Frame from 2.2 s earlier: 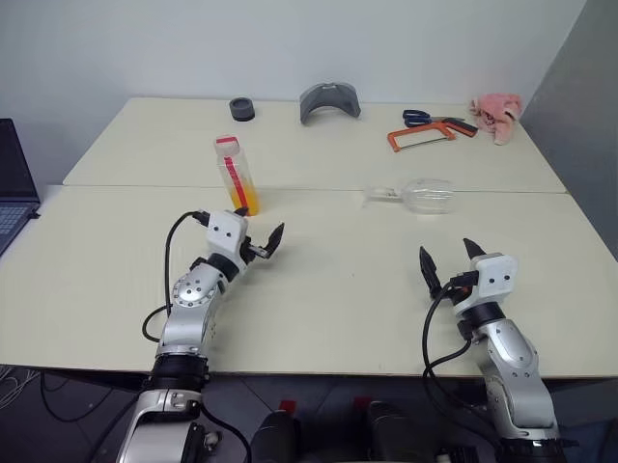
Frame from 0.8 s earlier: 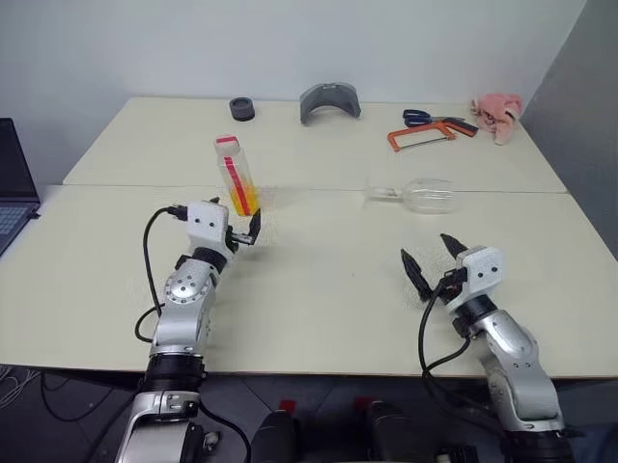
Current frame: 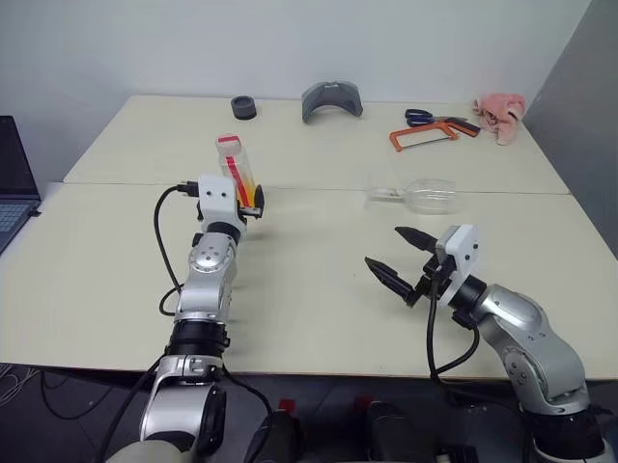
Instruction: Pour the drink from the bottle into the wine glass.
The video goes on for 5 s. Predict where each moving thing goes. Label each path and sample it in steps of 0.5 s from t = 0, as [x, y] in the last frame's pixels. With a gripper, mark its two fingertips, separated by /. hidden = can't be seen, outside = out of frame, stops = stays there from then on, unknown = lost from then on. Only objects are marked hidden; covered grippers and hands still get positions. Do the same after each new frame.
clear bottle of orange drink: [238, 178] [239, 177] [242, 174] [242, 174] [242, 174] [242, 174] [243, 174] [252, 176] [301, 202] [366, 250] [373, 256]
white bottle cap with red stripe: [229, 143] [230, 141] [232, 139] [232, 139] hidden [232, 139] hidden hidden [296, 167] [372, 217] [381, 225]
left gripper: [212, 183]/[260, 184] [211, 171]/[260, 170] [212, 161]/[262, 159] [212, 153]/[262, 151] [210, 152]/[260, 150] [213, 152]/[260, 150] [219, 149]/[256, 147] [232, 148]/[262, 147] [293, 171]/[318, 178] [380, 220]/[395, 245] [389, 226]/[400, 257]
right gripper: [365, 257]/[394, 228] [356, 252]/[383, 217] [346, 243]/[372, 206] [342, 242]/[369, 205] [343, 243]/[370, 206] [343, 242]/[371, 207] [343, 243]/[371, 207] [345, 244]/[372, 209] [356, 244]/[386, 207] [372, 239]/[407, 204] [369, 233]/[394, 209]

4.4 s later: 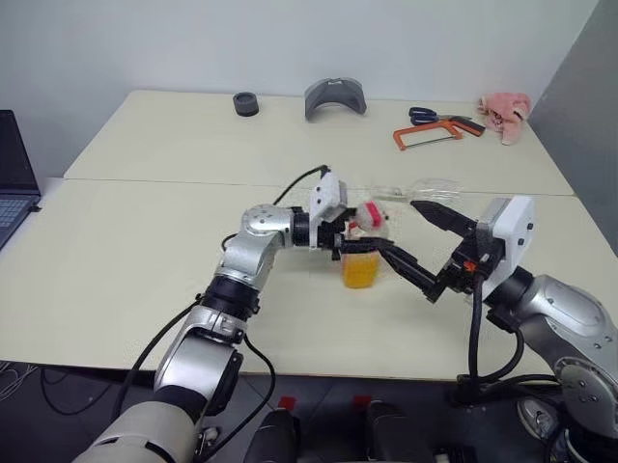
clear bottle of orange drink: [365, 249] [372, 255] [379, 261] [384, 263] [384, 256] [386, 255] [388, 256] [390, 257] [389, 251] [389, 252] [390, 256]
white bottle cap with red stripe: [370, 215] [379, 224] [389, 233] [393, 239] [391, 229] [392, 228] [392, 229] [392, 230] [388, 222] [388, 223] [391, 229]
left gripper: [379, 219]/[394, 243] [388, 225]/[399, 254] [397, 232]/[406, 265] [406, 238]/[413, 270] [410, 228]/[414, 256] [411, 227]/[415, 256] [412, 230]/[415, 259] [412, 231]/[416, 260] [409, 223]/[414, 251] [409, 223]/[413, 252] [410, 230]/[414, 261]
right gripper: [373, 240]/[409, 203] [370, 234]/[397, 208] [369, 235]/[385, 215] [378, 255]/[385, 221] [370, 247]/[406, 205] [369, 227]/[403, 203] [376, 232]/[391, 212] [377, 238]/[391, 211] [370, 225]/[406, 197] [370, 228]/[403, 201] [374, 239]/[390, 215]

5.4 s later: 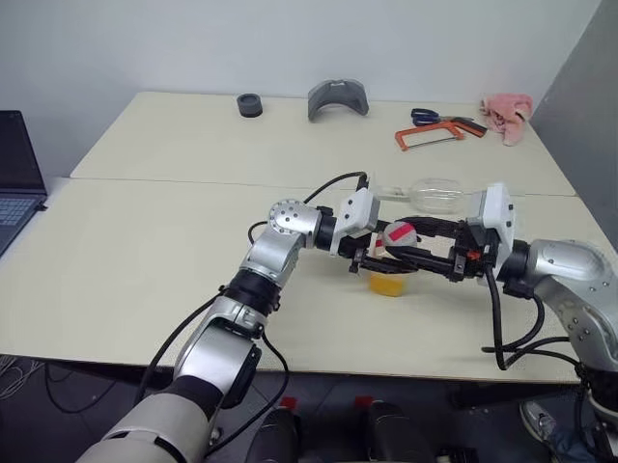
clear bottle of orange drink: [392, 262] [387, 259] [382, 255] [378, 251] [378, 249] [373, 246] stops
white bottle cap with red stripe: [400, 235] [394, 232] [388, 228] [381, 223] [382, 220] [378, 215] stops
left gripper: [413, 239]/[418, 270] [409, 235]/[413, 265] [405, 230]/[408, 259] [400, 225]/[404, 253] [400, 223]/[404, 250] [396, 220]/[399, 246] stops
right gripper: [384, 248]/[395, 220] [378, 243]/[395, 215] [372, 239]/[396, 208] [365, 234]/[396, 201] [358, 227]/[392, 198] [364, 221]/[398, 194] [368, 220]/[403, 195] [394, 218]/[431, 194] [375, 224]/[408, 195] [363, 219]/[396, 190] [374, 220]/[407, 192]

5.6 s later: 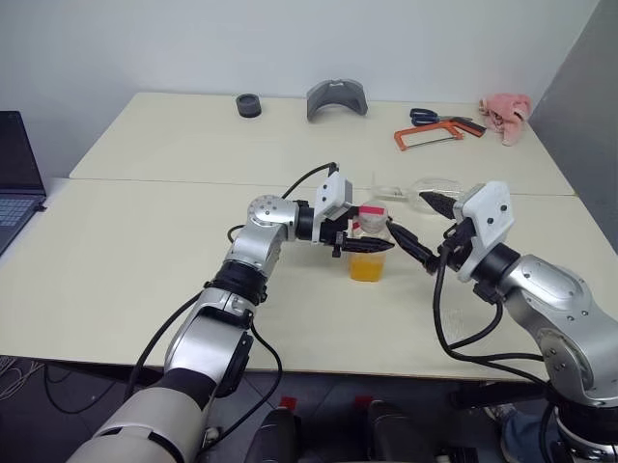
clear bottle of orange drink: [370, 244] [370, 244] [370, 244] [370, 244] [370, 244] [370, 244] [369, 245] [355, 232] [287, 183] [235, 175] [227, 175]
white bottle cap with red stripe: [374, 214] [374, 214] [374, 214] [374, 214] [372, 215] [380, 219] [445, 240] [465, 283] hidden hidden hidden
left gripper: [392, 219]/[395, 245] [392, 219]/[395, 245] [393, 219]/[395, 245] [393, 220]/[395, 245] [393, 220]/[395, 246] [393, 220]/[395, 246] [392, 219]/[395, 246] [373, 205]/[380, 228] [285, 154]/[307, 164] [222, 147]/[249, 149] [207, 157]/[241, 159]
right gripper: [386, 221]/[419, 194] [383, 228]/[416, 198] [363, 229]/[394, 198] [357, 223]/[384, 196] [357, 219]/[375, 200] [365, 223]/[383, 203] [428, 238]/[452, 226] [430, 274]/[465, 259] [362, 258]/[393, 224] [294, 226]/[323, 190] [276, 225]/[304, 188]

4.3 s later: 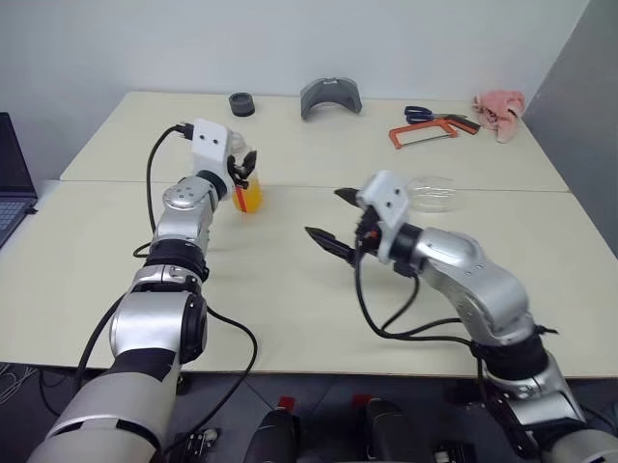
clear bottle of orange drink: [240, 175] [228, 175] [226, 175] [226, 175] [227, 175] [223, 176] [217, 176] stops
clear wine glass: [411, 193] [411, 193] [411, 193] [411, 193] [411, 193] [408, 192] [404, 191] [406, 191] [400, 185] [398, 181] [404, 173]
left gripper: [229, 148]/[256, 150] [211, 147]/[238, 148] [201, 172]/[245, 176] [208, 199]/[248, 208] [220, 226]/[255, 240] [256, 220]/[284, 245] [278, 213]/[303, 244] [278, 211]/[303, 242] [277, 219]/[300, 250] [279, 221]/[302, 252] [285, 218]/[308, 249]
right gripper: [304, 227]/[334, 191] [278, 226]/[305, 189] [273, 224]/[301, 187] [307, 244]/[337, 218] [333, 249]/[365, 240] [391, 196]/[402, 212] [374, 181]/[387, 203] [380, 172]/[391, 197] [384, 181]/[389, 191] [383, 181]/[388, 188] [382, 187]/[390, 190]

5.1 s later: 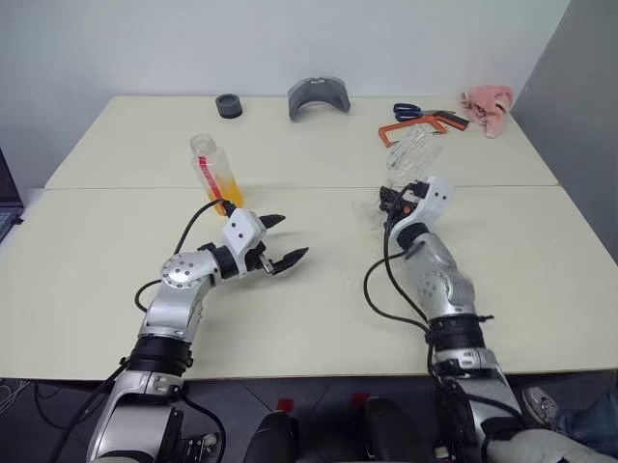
clear wine glass: [406, 172] [386, 184] [365, 197] [349, 190] [346, 193] [345, 195] [342, 194] [337, 193] [310, 193] stops
left gripper: [286, 217]/[309, 248] [288, 218]/[311, 249] [281, 214]/[305, 245] [267, 208]/[293, 237] [263, 205]/[290, 233] [261, 204]/[288, 231] [258, 209]/[285, 237] [251, 213]/[279, 240] [241, 214]/[271, 240] [242, 213]/[273, 239] [212, 217]/[249, 230]
right gripper: [382, 189]/[391, 190] [374, 200]/[383, 200] [358, 209]/[369, 208] [344, 202]/[353, 201] [333, 211]/[356, 201] [329, 221]/[359, 205] [328, 218]/[355, 205] [328, 207]/[341, 205] [303, 211]/[317, 206] [298, 226]/[325, 206] [317, 269]/[344, 233]

